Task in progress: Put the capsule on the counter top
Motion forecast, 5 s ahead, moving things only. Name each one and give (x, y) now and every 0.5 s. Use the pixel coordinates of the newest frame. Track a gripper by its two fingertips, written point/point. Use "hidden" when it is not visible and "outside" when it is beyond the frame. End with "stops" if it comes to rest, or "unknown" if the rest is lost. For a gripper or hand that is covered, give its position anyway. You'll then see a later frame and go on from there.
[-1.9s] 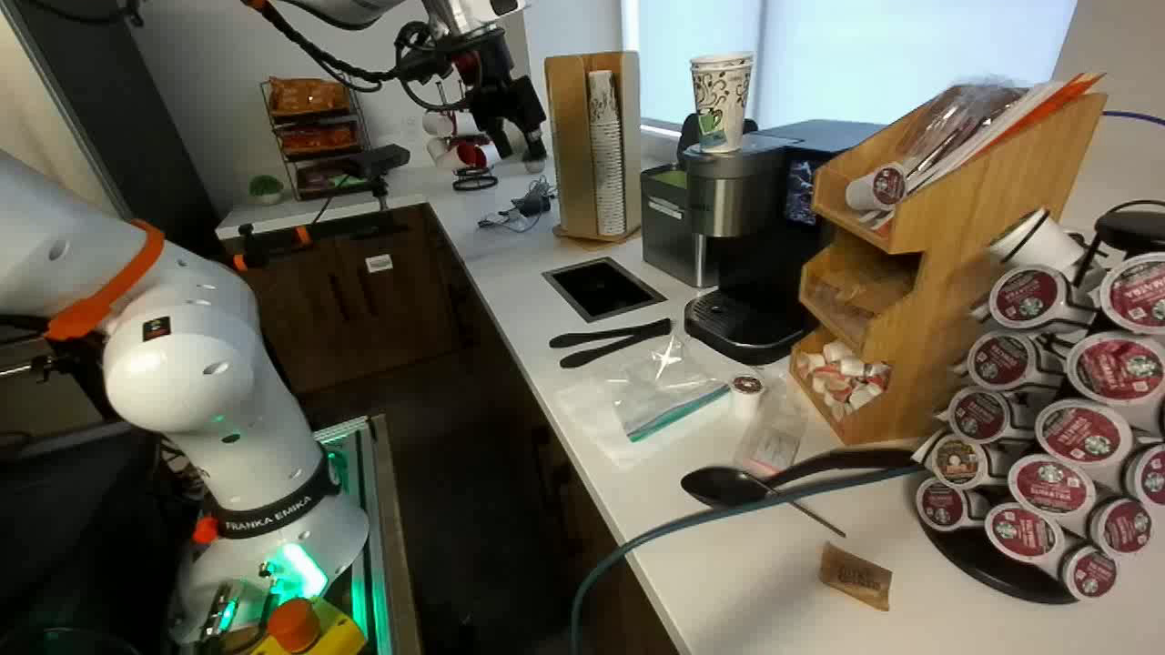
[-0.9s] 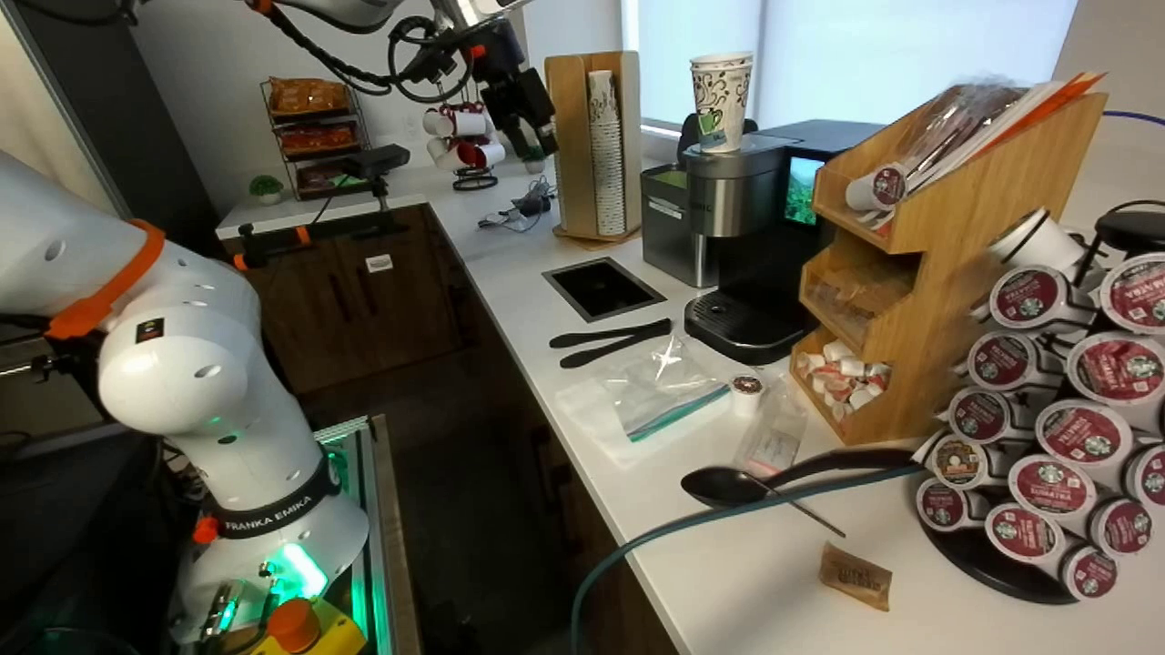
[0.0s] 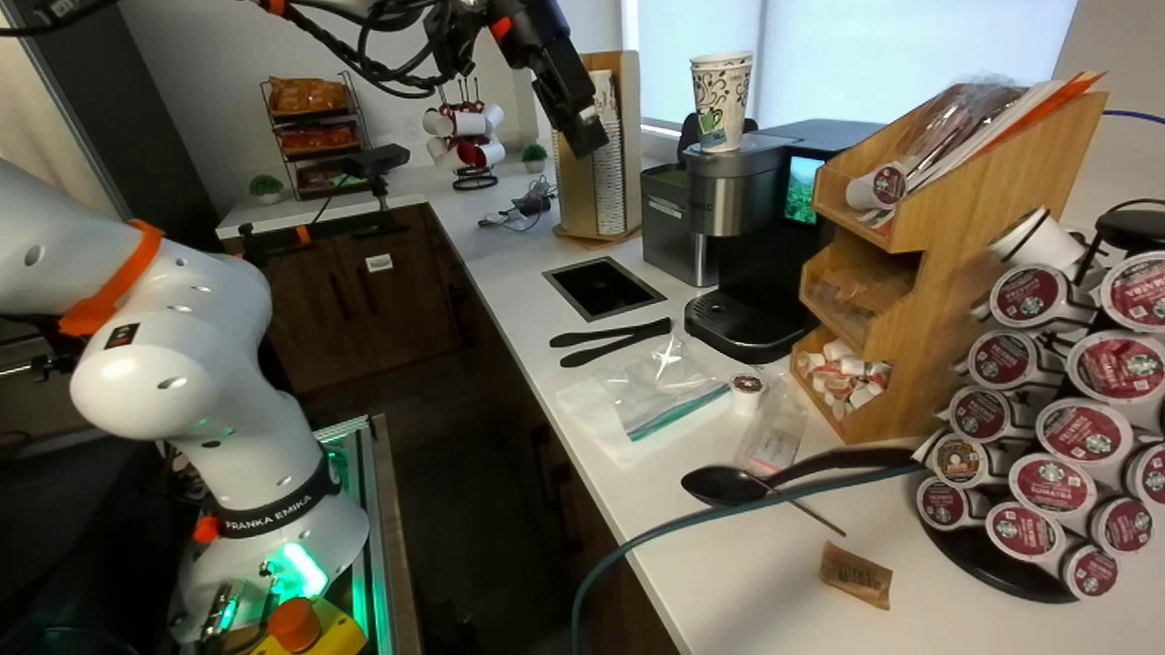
gripper: (602, 147)/(587, 158) (696, 161)/(654, 157) (735, 176)/(682, 159) (767, 164)/(708, 151) (836, 169)/(767, 160) (861, 152)/(789, 149) (909, 164)/(836, 163) (941, 154)/(873, 152) (937, 159)/(883, 157) (922, 171)/(896, 169) (909, 174)/(904, 174)

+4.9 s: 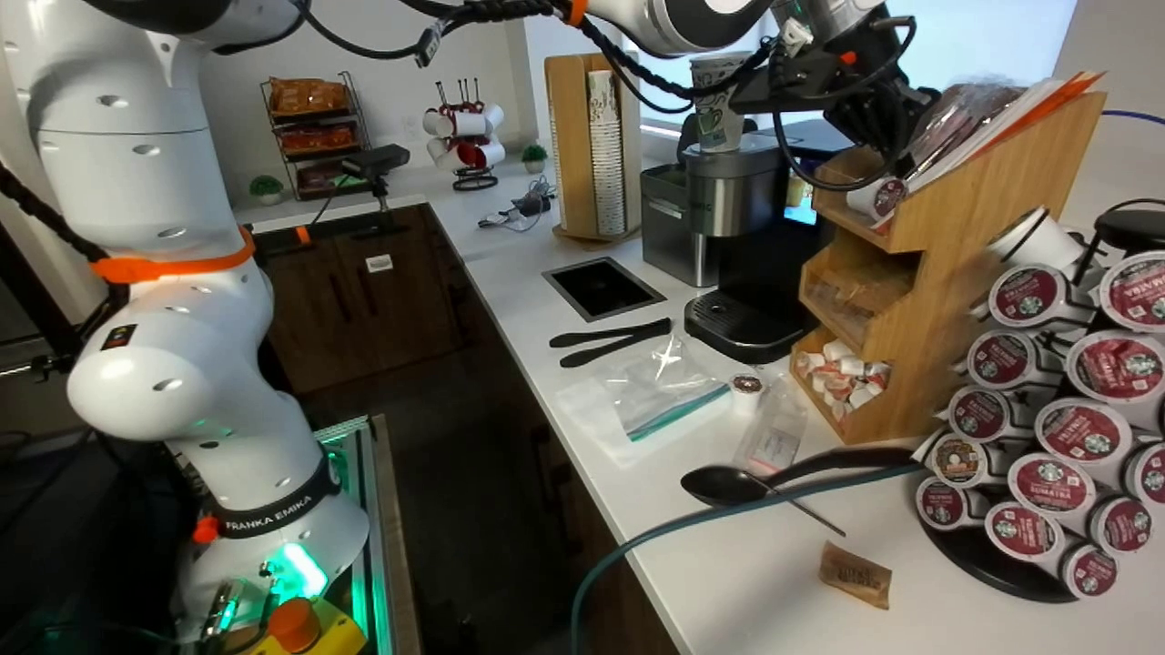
white coffee capsule with red lid: (876, 198) (874, 197) (874, 201) (874, 202) (880, 124) (792, 135) (703, 165) (648, 208) (616, 242) (618, 259) (621, 271)
gripper: (906, 173)/(906, 173) (925, 178)/(888, 176) (918, 180)/(896, 179) (903, 181)/(902, 181) (901, 102)/(900, 102) (818, 87)/(817, 87) (728, 127)/(728, 127) (657, 184)/(657, 184) (644, 212)/(643, 212) (638, 227)/(638, 227) (640, 249)/(640, 249)

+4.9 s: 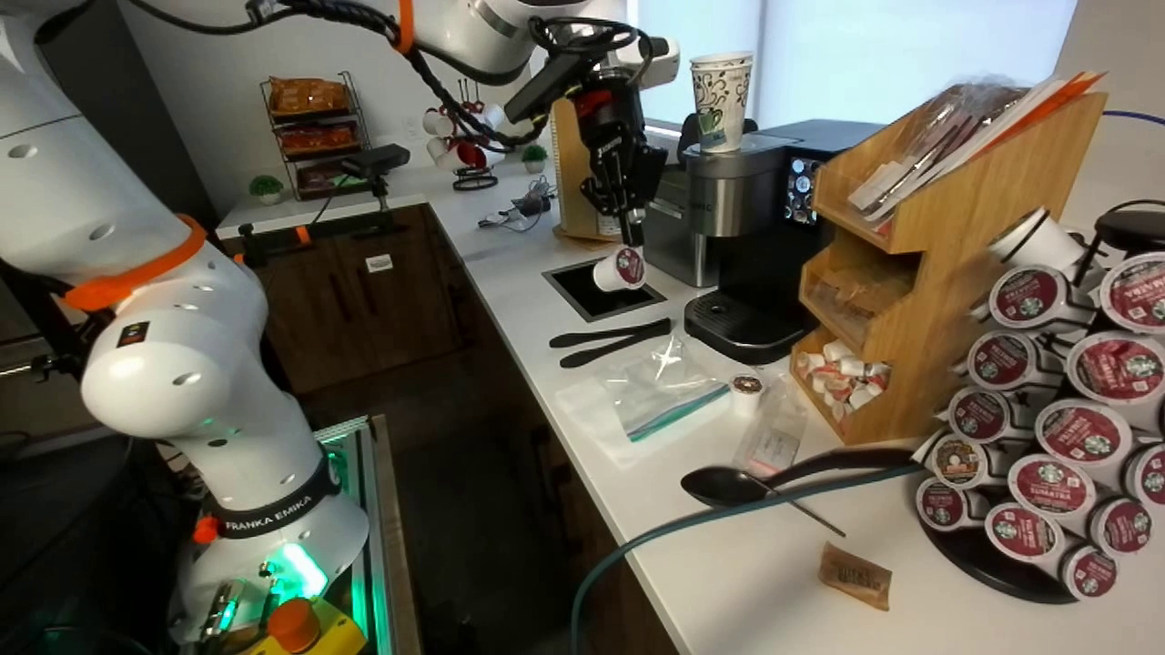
white coffee capsule with red lid: (619, 271) (627, 271) (618, 286) (607, 303) (643, 335) (670, 354) (684, 345) (674, 370) (669, 386) (691, 398) (714, 400)
gripper: (638, 246)/(637, 246) (644, 247)/(643, 247) (637, 250)/(637, 250) (620, 281)/(620, 281) (649, 302)/(649, 302) (678, 328)/(678, 329) (688, 317)/(688, 318) (682, 346)/(681, 346) (680, 351)/(680, 352) (693, 375)/(692, 375) (713, 371)/(713, 371)

